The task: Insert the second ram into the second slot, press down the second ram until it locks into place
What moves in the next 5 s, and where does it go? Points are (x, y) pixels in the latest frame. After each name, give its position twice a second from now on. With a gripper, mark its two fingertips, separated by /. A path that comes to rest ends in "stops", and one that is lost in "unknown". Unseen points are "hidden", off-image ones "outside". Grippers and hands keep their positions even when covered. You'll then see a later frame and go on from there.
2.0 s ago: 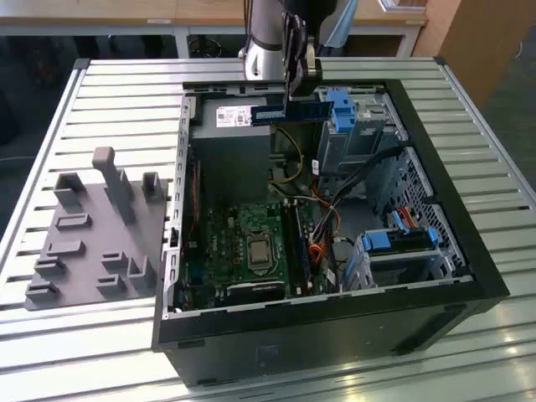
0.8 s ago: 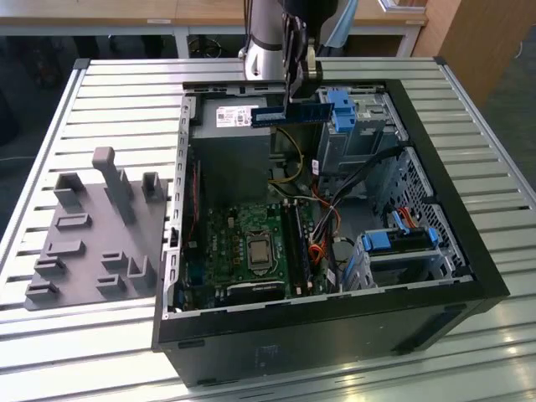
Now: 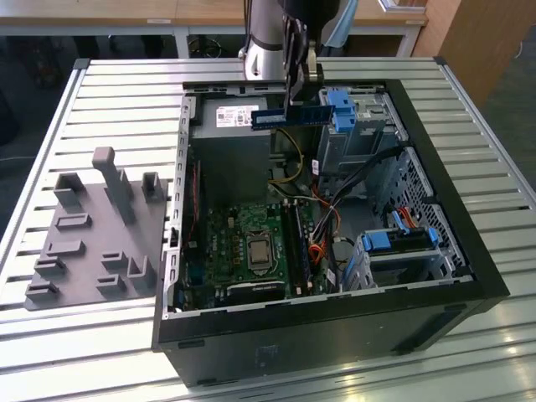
blue RAM stick: (293, 117) (293, 119) (293, 120) (293, 121) (293, 122) (294, 125) (295, 127) (296, 129) (296, 131) stops
black robot gripper: (295, 117)/(294, 114) (295, 119)/(294, 115) (295, 120)/(294, 116) (295, 121)/(295, 118) (296, 122)/(295, 119) (296, 124)/(295, 121) (296, 127)/(296, 124) (296, 129)/(296, 126) (297, 131)/(296, 128) stops

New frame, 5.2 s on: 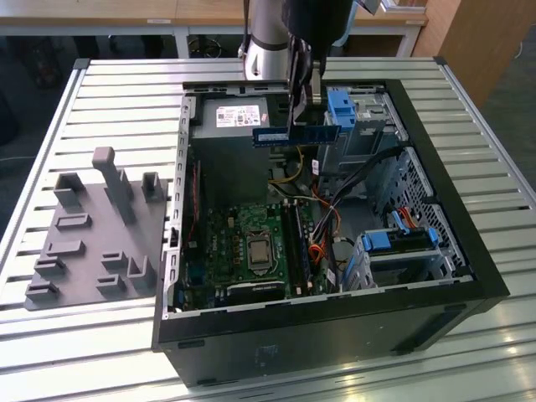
blue RAM stick: (296, 136) (297, 139) (298, 141) (298, 143) (299, 145) (299, 147) stops
black robot gripper: (298, 136)/(297, 132) (298, 139)/(297, 135) (298, 141)/(298, 138) (299, 143)/(298, 140) (299, 145)/(299, 142) (300, 147)/(299, 144) stops

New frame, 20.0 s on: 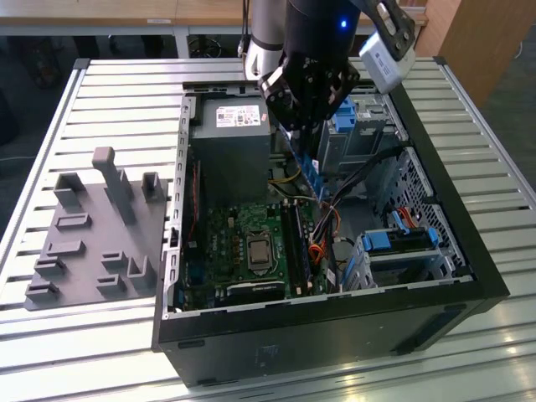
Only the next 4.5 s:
blue RAM stick: (301, 157) (301, 157) (301, 158) (301, 158) (300, 160) (300, 162) (300, 165) (300, 167) stops
black robot gripper: (297, 152)/(302, 150) (297, 152)/(303, 151) (297, 153)/(303, 151) (297, 153)/(303, 152) (297, 155)/(303, 155) (297, 157)/(303, 157) (297, 160)/(302, 159) (296, 162)/(302, 161) stops

